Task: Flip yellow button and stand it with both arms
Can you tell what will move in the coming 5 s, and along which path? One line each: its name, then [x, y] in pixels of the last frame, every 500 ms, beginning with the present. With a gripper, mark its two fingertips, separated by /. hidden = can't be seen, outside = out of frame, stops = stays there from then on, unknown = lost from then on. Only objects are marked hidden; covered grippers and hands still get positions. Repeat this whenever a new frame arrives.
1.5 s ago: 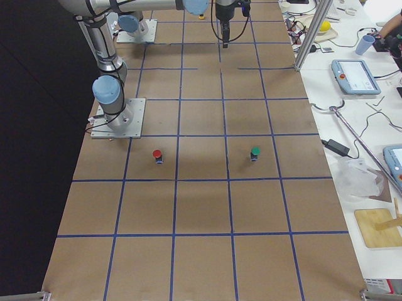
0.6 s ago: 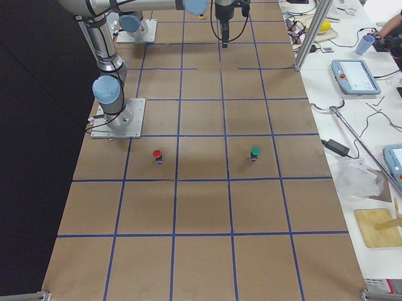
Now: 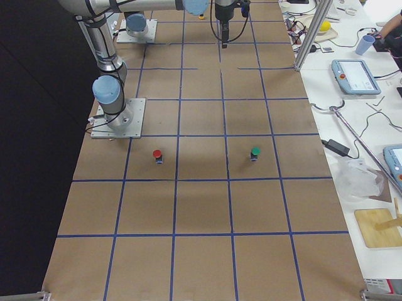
robot's left gripper: outside outside outside outside/[205, 5] [205, 4]/[204, 10] [204, 8]/[202, 14] [203, 10]/[202, 14] [204, 10]/[203, 13] [203, 8]/[203, 11] [206, 7]/[206, 8] outside

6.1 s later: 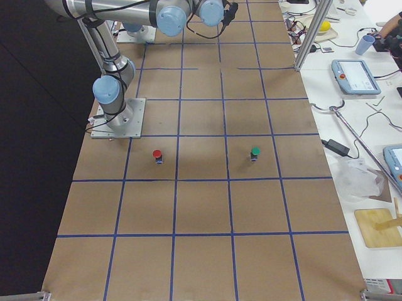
robot's right gripper: outside/[209, 7] outside outside outside outside outside outside outside outside outside [224, 5]/[221, 15]

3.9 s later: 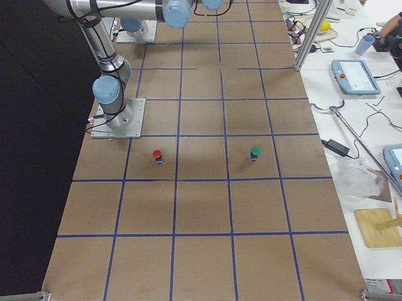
yellow push button: hidden hidden hidden [214, 46] [211, 83] [209, 121] [213, 142] [212, 150] [212, 152] stops
robot's right gripper: outside outside outside/[222, 4] [216, 40]/[213, 48] [209, 79]/[206, 86] [212, 115]/[210, 121] [215, 137]/[213, 144] [215, 145]/[214, 152] [212, 148]/[211, 156] [213, 146]/[212, 157] [219, 131]/[218, 149]

